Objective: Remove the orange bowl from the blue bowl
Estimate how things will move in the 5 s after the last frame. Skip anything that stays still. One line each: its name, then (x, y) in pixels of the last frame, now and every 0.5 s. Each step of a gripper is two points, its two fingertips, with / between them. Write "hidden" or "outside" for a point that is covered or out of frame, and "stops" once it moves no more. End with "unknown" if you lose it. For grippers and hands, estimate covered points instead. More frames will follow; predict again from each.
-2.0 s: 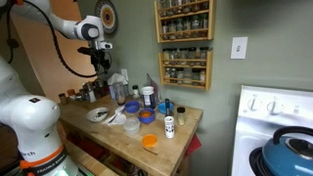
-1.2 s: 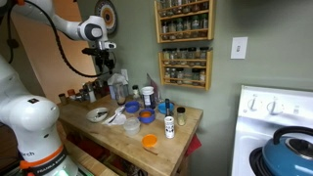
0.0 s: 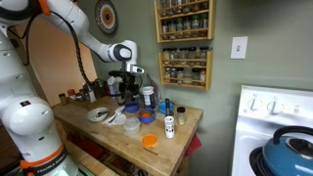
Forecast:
gripper: (133, 101)/(123, 99) (140, 106)/(129, 100) (141, 107)/(131, 100) (149, 105)/(140, 101) (153, 111)/(146, 108) (155, 114)/(149, 112) (152, 113)/(147, 111) (150, 114)/(145, 112) (150, 113)/(145, 112) (152, 114)/(147, 113) (154, 115)/(149, 114)

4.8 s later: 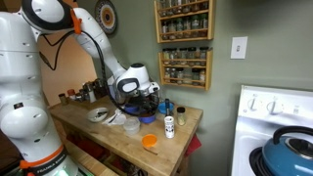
small orange bowl: (146, 115) (148, 116) (147, 114) (145, 112) (142, 112) (139, 113) (138, 114) (138, 114) (139, 111) (142, 107) (145, 109)
dark blue bowl: (147, 116) (148, 116) (147, 115) (145, 113) (142, 112) (140, 113) stops
gripper: (154, 114)/(149, 113) (153, 118)/(149, 117) (150, 116)/(149, 116) (150, 113)/(149, 113) (147, 113)/(146, 113) (143, 114)/(142, 113) (142, 115)/(142, 115) (142, 114)/(142, 114) (145, 110)/(145, 110) (146, 106)/(146, 106) (151, 109)/(151, 109)

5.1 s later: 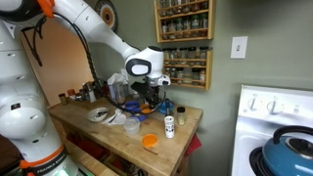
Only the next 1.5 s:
small orange bowl: (146, 109) (150, 111) (151, 117) (151, 122)
gripper: (151, 109)/(151, 109) (158, 111)/(158, 111) (157, 119)/(157, 119) (157, 123)/(156, 123)

